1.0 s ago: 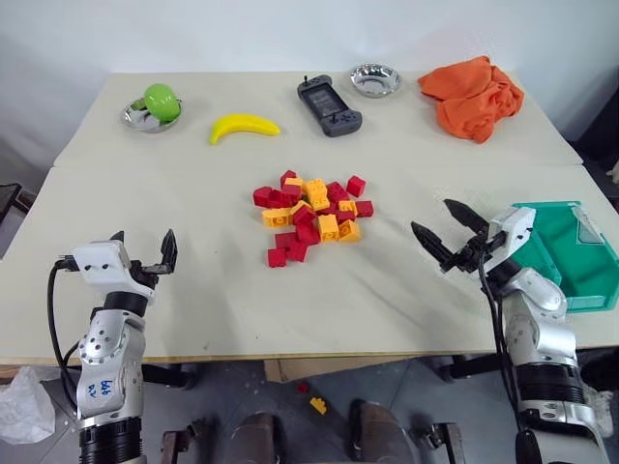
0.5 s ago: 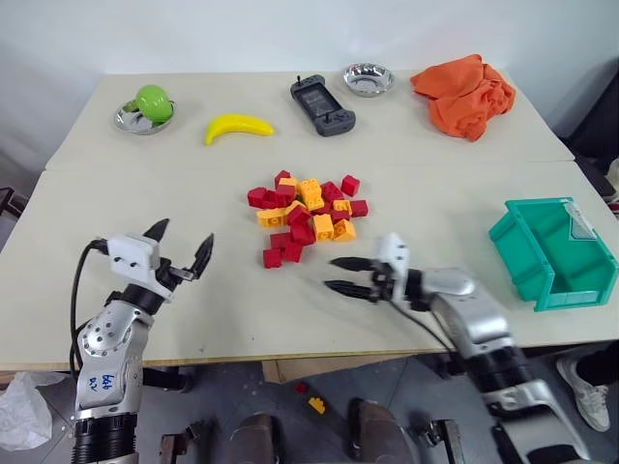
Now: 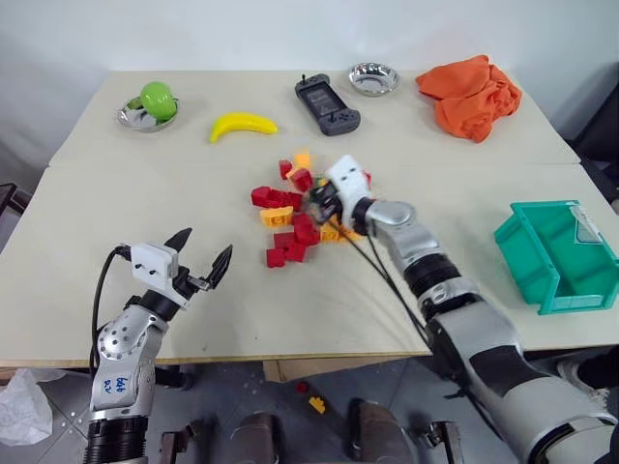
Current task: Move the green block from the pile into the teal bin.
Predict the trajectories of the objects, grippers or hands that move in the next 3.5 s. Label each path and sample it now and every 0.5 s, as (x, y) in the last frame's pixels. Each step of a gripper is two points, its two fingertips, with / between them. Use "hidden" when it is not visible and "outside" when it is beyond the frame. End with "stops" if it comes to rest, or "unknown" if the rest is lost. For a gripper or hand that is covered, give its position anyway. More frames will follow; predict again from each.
green block: (318, 185) (301, 188) (308, 189) (306, 189) (302, 190) (352, 191) (489, 197) (603, 221)
small yellow block: (303, 160) (278, 126) (285, 125) (283, 125) (280, 125) (284, 125) (295, 125) (304, 125)
small red block: (285, 169) (273, 159) (280, 157) (277, 157) (274, 157) (278, 157) (288, 157) (297, 157)
small red block: (364, 180) (368, 160) (374, 160) (372, 160) (369, 160) (374, 160) (384, 161) (392, 162)
stepped yellow block: hidden (337, 157) (344, 156) (342, 156) (339, 156) (343, 156) (353, 157) (361, 158)
red and yellow block: (300, 178) (301, 172) (308, 172) (305, 172) (302, 172) (305, 172) (314, 172) (321, 172)
rounded red block: hidden hidden (336, 181) hidden hidden (339, 180) (348, 181) (355, 182)
small red block: hidden (385, 207) (392, 207) hidden (387, 207) (391, 208) (400, 209) (407, 211)
long yellow block: hidden (364, 203) hidden hidden (364, 202) (367, 203) (375, 204) (382, 206)
left gripper: (192, 228)/(232, 245) (204, 218)/(244, 233) (195, 220)/(235, 239) (195, 221)/(234, 240) (193, 220)/(233, 238) (220, 217)/(257, 239) (285, 215)/(314, 250) (340, 212)/(363, 258)
right gripper: (301, 207)/(309, 194) (288, 200)/(298, 195) (307, 208)/(320, 196) (289, 196)/(302, 176) (291, 197)/(295, 179) (344, 198)/(348, 178) (478, 205)/(495, 182) (591, 226)/(617, 208)

